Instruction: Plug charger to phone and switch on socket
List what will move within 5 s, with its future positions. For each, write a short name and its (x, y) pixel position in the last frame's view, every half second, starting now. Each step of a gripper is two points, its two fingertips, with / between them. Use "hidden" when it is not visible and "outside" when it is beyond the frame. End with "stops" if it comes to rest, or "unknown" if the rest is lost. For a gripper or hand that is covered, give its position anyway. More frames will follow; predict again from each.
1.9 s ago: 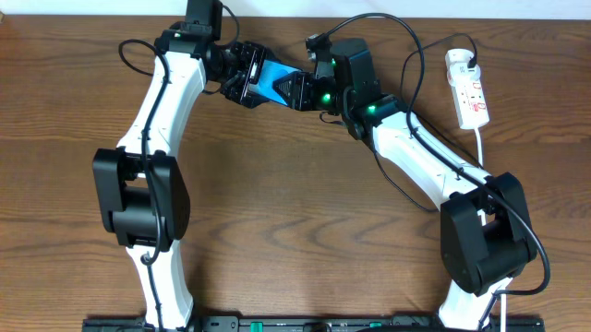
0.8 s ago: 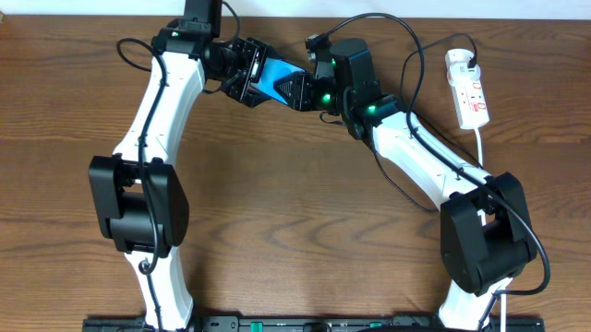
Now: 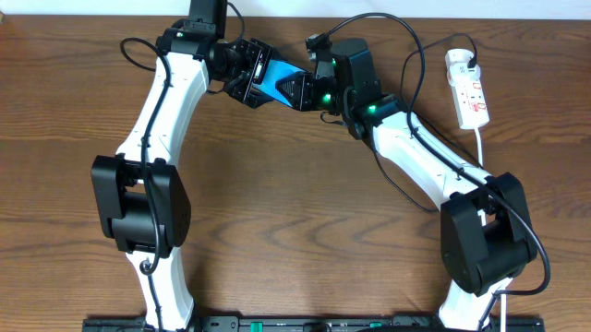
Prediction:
blue-screen smartphone: (284, 83) (284, 83) (284, 82) (281, 85) (279, 87) (279, 87) (285, 85) (291, 81) (291, 65) (296, 54) (299, 44)
robot's left gripper: (277, 96)/(289, 64) (277, 95)/(289, 64) (277, 95)/(290, 63) (285, 74)/(286, 72) (286, 74)/(287, 73) (275, 71)/(280, 58) (257, 67)/(267, 41) (229, 64)/(242, 32) (221, 69)/(236, 37) (224, 64)/(240, 35) (235, 51)/(250, 26)
robot's right gripper: (277, 85)/(283, 85) (279, 84)/(283, 84) (282, 84)/(284, 84) (280, 91)/(280, 91) (280, 88)/(281, 88) (281, 89)/(281, 89) (282, 90)/(282, 90) (292, 82)/(293, 82) (296, 68)/(296, 68) (301, 58)/(301, 58) (305, 49)/(306, 49)

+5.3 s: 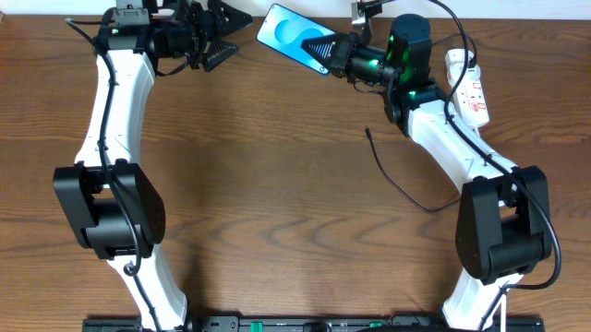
blue-screen smartphone: (297, 39) (295, 33) (294, 37) (293, 41) (292, 41) (288, 42) (284, 46) (282, 46) (276, 46) stops
robot's left gripper: (240, 45)/(253, 21) (245, 36)/(255, 12) (246, 40)/(255, 16) (248, 57)/(256, 35) (250, 53)/(256, 31) (250, 53)/(256, 30) (258, 48)/(264, 27) (272, 45)/(276, 22) (274, 32)/(277, 10) stops
robot's right gripper: (304, 44)/(304, 44) (303, 40)/(303, 40) (300, 44)/(300, 44) (300, 46)/(300, 46) (299, 47)/(299, 47) (293, 49)/(293, 49) (292, 52)/(292, 52) (292, 52)/(292, 52) (281, 50)/(281, 50) stops

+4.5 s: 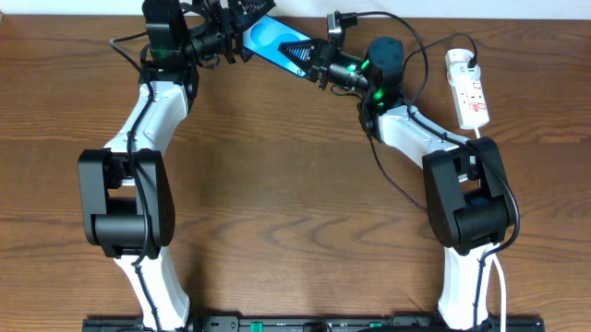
blue-screen smartphone: (274, 44) (277, 43) (279, 40) (281, 38) (283, 36) (284, 34) (286, 30) (289, 26) stops
robot's left gripper: (274, 30)/(276, 7) (276, 29)/(279, 6) (278, 23)/(281, 2) (283, 17)/outside (285, 15)/outside (284, 14)/outside (296, 19)/(297, 1) (307, 22)/(308, 6) stops
robot's right gripper: (281, 48)/(281, 49) (282, 47)/(282, 48) (285, 45)/(285, 45) (290, 43)/(290, 43) (293, 41)/(293, 42) (292, 40)/(292, 40) (293, 34)/(293, 34) stops

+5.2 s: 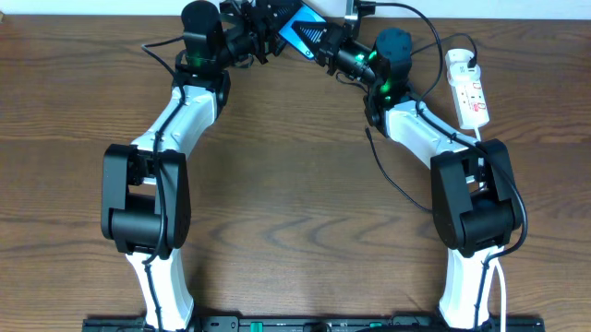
robot's left gripper: (304, 21)/(305, 6) (304, 23)/(306, 10) (304, 23)/(305, 12) (303, 23)/(304, 12) (301, 23)/(302, 11) (297, 23)/(299, 9) (292, 22)/(293, 10) stops
robot's right gripper: (294, 29)/(294, 29) (291, 32)/(291, 32) (291, 32)/(291, 33) (291, 32)/(291, 33) (290, 33)/(290, 33) (288, 33)/(289, 34) (286, 36)/(286, 36) stops

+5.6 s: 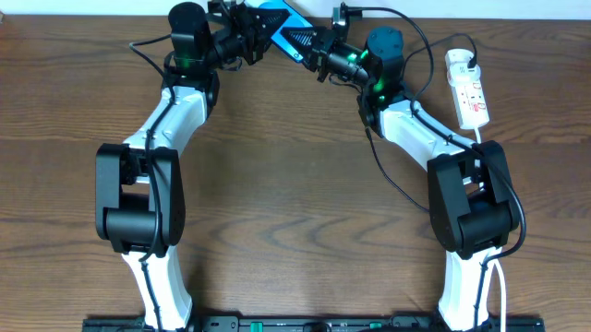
blue-screen smartphone: (280, 27) (280, 27) (280, 27) (278, 24) (268, 20) (252, 16) (234, 22) (217, 32) (208, 42) (210, 52) (212, 60)
robot's left gripper: (290, 16)/(290, 15) (290, 17)/(290, 15) (289, 16)/(289, 15) (282, 13)/(283, 12) (275, 10)/(275, 9) (254, 5)/(254, 4) (214, 6)/(214, 5) (209, 22)/(208, 21) (213, 37)/(213, 35) (215, 47)/(215, 45) (216, 54)/(216, 52)
robot's right gripper: (283, 36)/(283, 37) (283, 37)/(283, 37) (283, 37)/(283, 37) (270, 50)/(271, 54) (267, 54)/(268, 61) (266, 58)/(267, 67) (267, 69)/(270, 77) (287, 76)/(293, 84) (303, 97)/(316, 106) (343, 93)/(369, 94) (358, 99)/(385, 97)

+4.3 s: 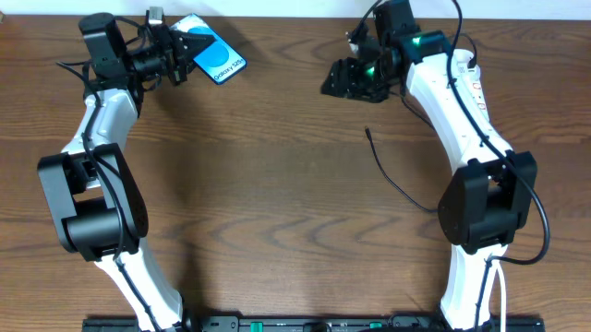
blue-screen smartphone: (210, 49) (211, 57) (214, 64) (219, 66) stops
robot's left gripper: (214, 43)/(214, 42) (216, 52)/(216, 51) (219, 59)/(219, 58) (225, 60)/(225, 59) stops
robot's right gripper: (325, 89)/(348, 93) (359, 98)/(385, 97) (364, 106)/(390, 104) (362, 122)/(386, 120) (361, 134)/(382, 133) (361, 134)/(380, 134) (359, 135)/(374, 132) (361, 140)/(374, 137) stops

